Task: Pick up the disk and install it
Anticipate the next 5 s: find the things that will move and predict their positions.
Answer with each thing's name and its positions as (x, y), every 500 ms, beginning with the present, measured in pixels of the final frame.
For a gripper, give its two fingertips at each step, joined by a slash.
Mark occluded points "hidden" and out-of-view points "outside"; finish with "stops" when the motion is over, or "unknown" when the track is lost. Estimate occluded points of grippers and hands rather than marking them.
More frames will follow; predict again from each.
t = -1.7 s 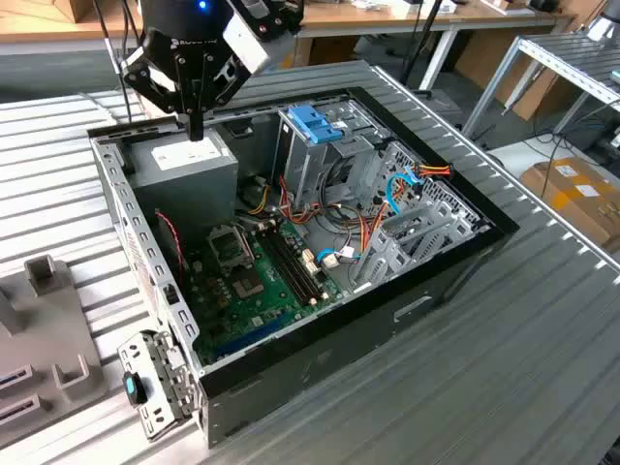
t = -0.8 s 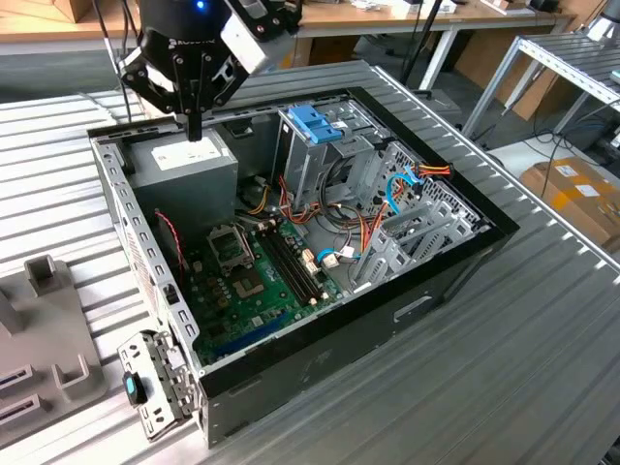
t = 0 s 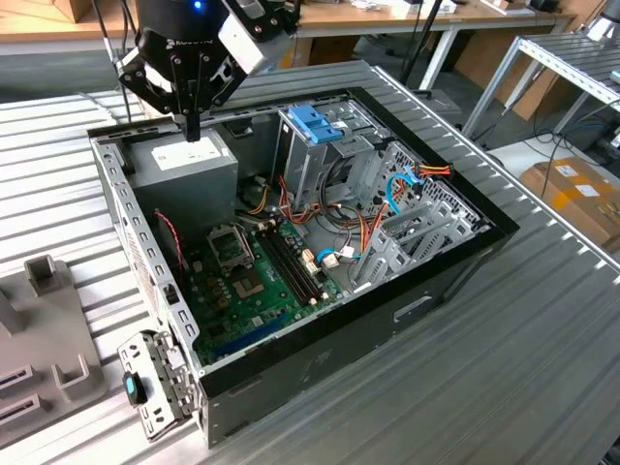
gripper: (192, 139)/(192, 139) (189, 140)/(188, 140) (181, 141)/(181, 141) (172, 143)/(171, 143) (164, 145)/(164, 145) (160, 146)/(159, 146) (155, 147)/(155, 147) (150, 148)/(149, 148) (144, 150)/(143, 150) (138, 151)/(137, 151) (135, 152)/(134, 152)

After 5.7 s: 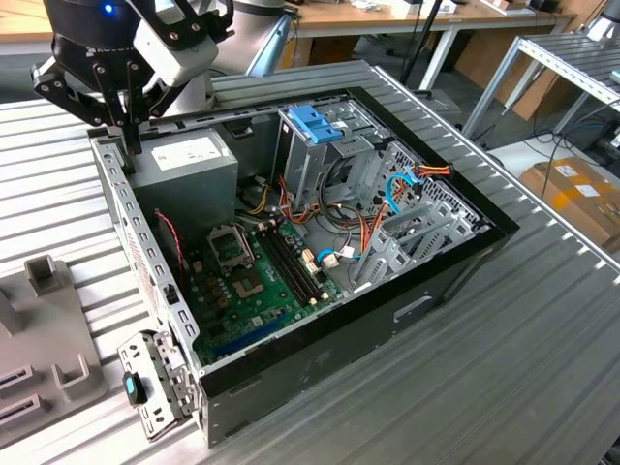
gripper: (134, 152)/(134, 152) (131, 152)/(131, 153) (126, 154)/(126, 154) (120, 155)/(120, 155) (115, 156)/(114, 156) (107, 158)/(107, 158) (101, 159)/(100, 159) (92, 161)/(92, 161) (86, 163)/(85, 163) (80, 164)/(80, 164) (72, 166)/(72, 166)

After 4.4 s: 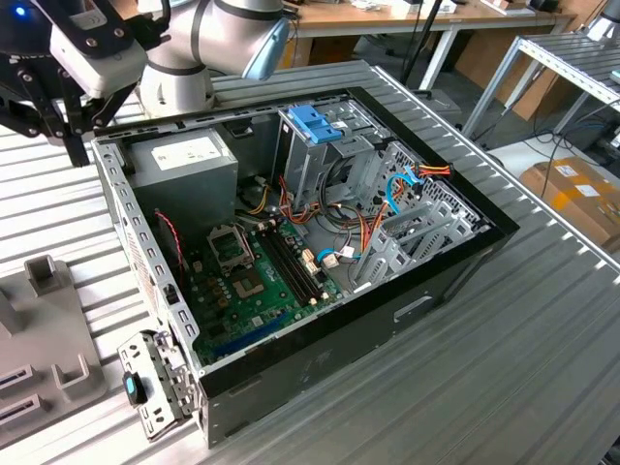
gripper: (81, 164)/(81, 164) (74, 165)/(73, 165) (68, 167)/(67, 167) (61, 168)/(60, 168) (54, 170)/(54, 170) (46, 171)/(46, 172) (45, 172)/(45, 172) (45, 172)/(44, 172) (45, 172)/(44, 172) (39, 173)/(38, 173) (34, 174)/(33, 175)

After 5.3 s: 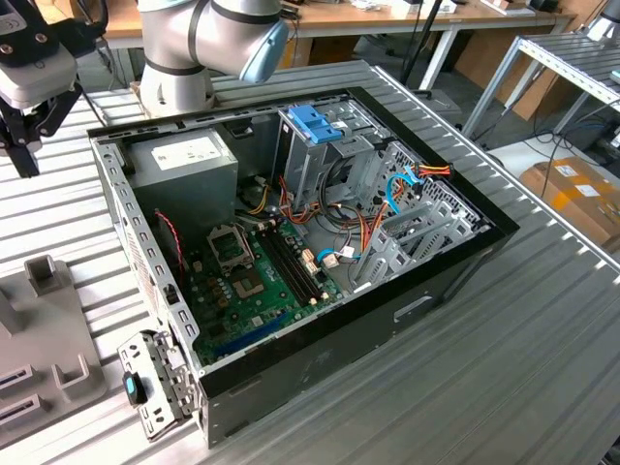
gripper: (31, 174)/(31, 174) (26, 170)/(25, 170) (17, 172)/(16, 172) (10, 174)/(9, 174) outside outside outside outside outside stops

